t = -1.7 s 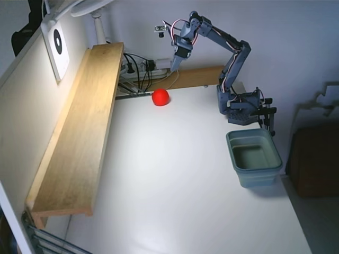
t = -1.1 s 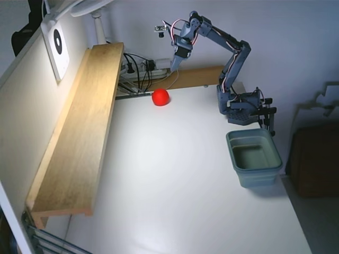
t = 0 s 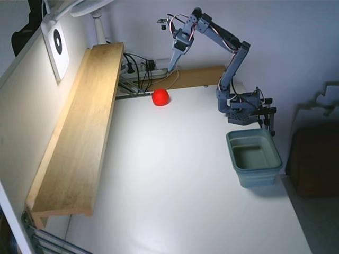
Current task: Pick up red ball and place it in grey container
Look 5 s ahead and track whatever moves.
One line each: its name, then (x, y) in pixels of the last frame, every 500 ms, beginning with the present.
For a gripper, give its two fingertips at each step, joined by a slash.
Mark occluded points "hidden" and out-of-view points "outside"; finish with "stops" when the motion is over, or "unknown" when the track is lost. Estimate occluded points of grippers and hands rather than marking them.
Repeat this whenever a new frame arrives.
gripper: (174, 63)/(167, 73) (180, 58)/(168, 66) (180, 59)/(168, 67) (174, 63)/(162, 72) (163, 65)/(151, 73) (160, 71)/(148, 80) (161, 82)/(149, 90) (166, 80)/(153, 88) (167, 80)/(154, 88) (165, 81)/(153, 89) (164, 82)/(152, 90)

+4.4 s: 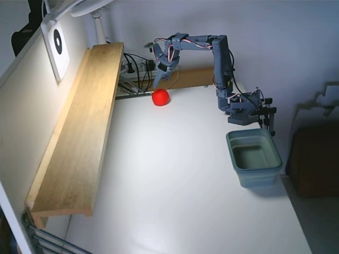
red ball: (160, 97) (160, 97) (160, 97) (160, 97) (160, 97) (160, 97) (161, 97) (161, 97) (161, 96) (163, 96) (161, 88)
gripper: (165, 81)/(153, 89) (164, 81)/(152, 90) (165, 87)/(153, 95) (166, 92)/(154, 100) (166, 92)/(154, 100) (166, 92)/(154, 101) (167, 96)/(155, 104) (167, 96)/(158, 103) (167, 96)/(158, 102) (167, 96)/(159, 102) (166, 88)/(158, 93)

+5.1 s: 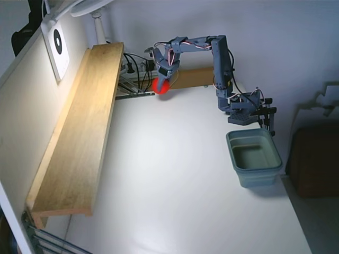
red ball: (160, 86) (158, 77) (152, 90) (146, 102) (157, 120) (178, 134) (183, 132) (186, 130) (203, 134) (222, 135) (242, 137)
gripper: (166, 86)/(158, 92) (164, 78)/(156, 83) (156, 84)/(150, 91) (147, 102)/(146, 110) (154, 121)/(160, 129) (175, 136)/(188, 142) (178, 133)/(192, 139) (178, 133)/(192, 138) (198, 138)/(216, 142) (226, 141)/(246, 142) (235, 142)/(255, 142)

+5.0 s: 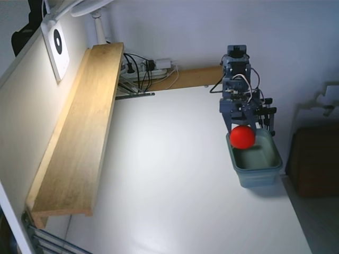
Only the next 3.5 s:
red ball: (242, 137) (250, 150) (255, 159) (253, 163) stops
gripper: (235, 142)/(255, 142) (241, 142)/(261, 141) (241, 140)/(271, 139) (238, 140)/(266, 140) (211, 133)/(233, 136) (182, 115)/(193, 119) (168, 95)/(171, 98) (168, 80)/(168, 81)

